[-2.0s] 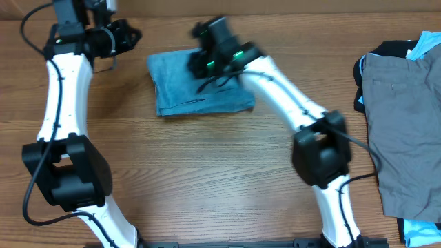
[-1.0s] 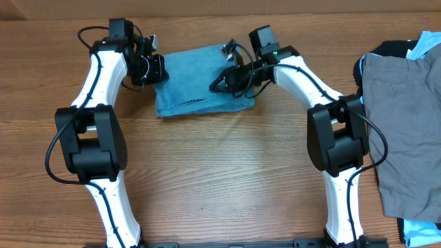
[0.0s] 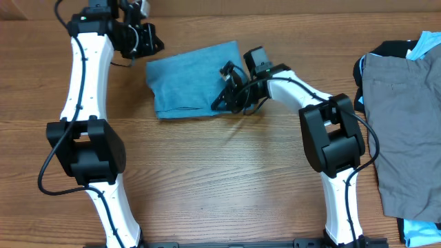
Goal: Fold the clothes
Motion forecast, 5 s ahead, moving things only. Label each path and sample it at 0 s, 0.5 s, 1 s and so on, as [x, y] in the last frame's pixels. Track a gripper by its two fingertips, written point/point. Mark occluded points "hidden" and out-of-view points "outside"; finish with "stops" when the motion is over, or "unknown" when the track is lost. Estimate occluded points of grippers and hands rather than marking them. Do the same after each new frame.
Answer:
robot's left gripper: [162, 46]/[163, 46] [184, 88]/[184, 88] [184, 83]/[184, 83] [188, 91]/[188, 91] [193, 118]/[193, 118] [178, 85]/[178, 85] [167, 63]/[167, 63] [168, 49]/[168, 49] [152, 63]/[152, 63] [151, 64]/[151, 64] [144, 35]/[144, 35]
robot's right gripper: [213, 108]/[213, 108] [237, 89]/[237, 89] [236, 98]/[236, 98] [220, 88]/[220, 88] [221, 89]/[221, 89] [220, 83]/[220, 83] [218, 44]/[218, 44] [218, 53]/[218, 53] [197, 78]/[197, 78] [194, 104]/[194, 104] [170, 103]/[170, 103]

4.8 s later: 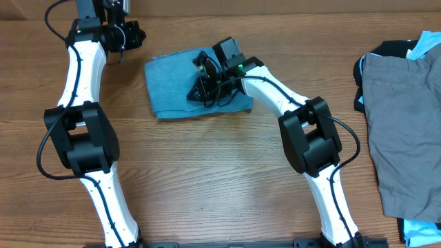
folded blue jeans: [198, 82] [198, 82] [198, 82] [198, 82] [205, 85] [232, 99] stops
robot's left gripper: [144, 35]/[144, 35] [144, 40]/[144, 40] [145, 42]/[145, 42] [144, 43]/[148, 43] [144, 45]/[148, 45] [159, 54]/[174, 52] [188, 69]/[207, 69] [191, 74]/[211, 75] [187, 75]/[204, 72] [203, 81]/[223, 85] [216, 85]/[227, 88]
robot's right gripper: [187, 98]/[187, 98] [160, 119]/[160, 119] [157, 122]/[157, 122] [174, 83]/[174, 83] [190, 107]/[190, 107] [240, 118]/[240, 118] [241, 91]/[241, 91] [246, 93]/[246, 93] stops

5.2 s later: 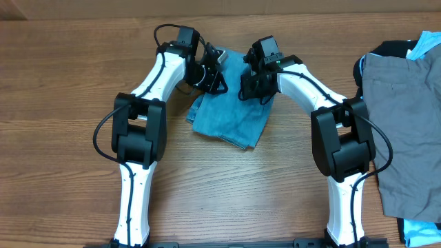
folded blue jeans: [232, 97] [232, 89] [190, 83] [139, 90] [112, 88] [91, 84] [70, 82] [51, 88] [44, 90] [40, 90] [37, 90]
robot's left gripper: [221, 87]/[226, 89] [221, 75]/[222, 75] [178, 69]/[179, 69] [125, 76]/[126, 76] [80, 44]/[81, 43] [72, 63]/[73, 63] [65, 75]/[67, 75] [31, 89]/[32, 89] outside/[27, 74] [49, 65]/[52, 63] [82, 89]/[86, 87]
robot's right gripper: [245, 92]/[245, 92] [294, 45]/[294, 45] [326, 55]/[337, 58] [315, 52]/[348, 62] stops

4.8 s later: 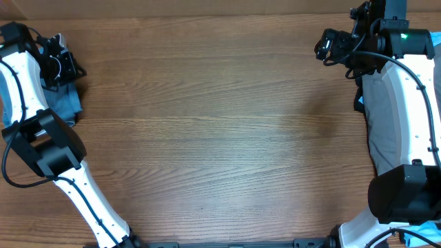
folded blue jeans: [37, 90] [35, 91] [34, 92] [33, 93] [33, 93] [33, 94] [38, 96] [63, 90] [71, 88] stops
robot's left gripper: [80, 76]/[85, 74] [76, 106]/[80, 104] [58, 116]/[61, 115] [31, 108]/[33, 107] [24, 74]/[25, 74] [53, 92]/[53, 92] [63, 99]/[63, 99] [84, 88]/[84, 88] [94, 86]/[94, 86] [75, 86]/[76, 85] [27, 99]/[28, 99]

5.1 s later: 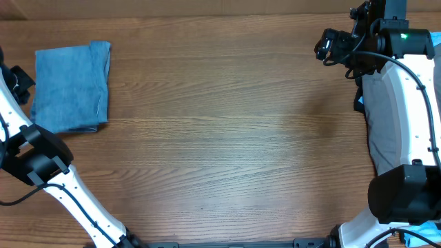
robot's left gripper: [26, 102]/[26, 102] [52, 100]/[52, 99] [60, 115]/[60, 114] [43, 79]/[43, 79] [55, 94]/[55, 94] [38, 71]/[38, 71] [108, 83]/[108, 83] [112, 89]/[112, 89] [105, 108]/[106, 106] [94, 101]/[95, 100] [24, 117]/[39, 101]

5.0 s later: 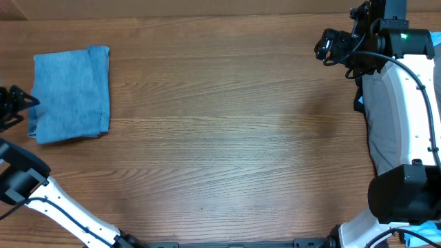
folded blue jeans: [71, 94] [71, 94] [71, 94] [56, 92] [52, 93] [52, 94] [52, 96] stops
robot's left gripper: [24, 117]/[39, 101] [41, 121]/[55, 108] [47, 123]/[55, 114] [33, 105]/[34, 104] [10, 124]/[29, 109] [50, 110]/[53, 105] [48, 100]/[49, 99] [37, 113]/[38, 111] [32, 121]/[32, 121] [74, 41]/[74, 41] [61, 74]/[61, 74]

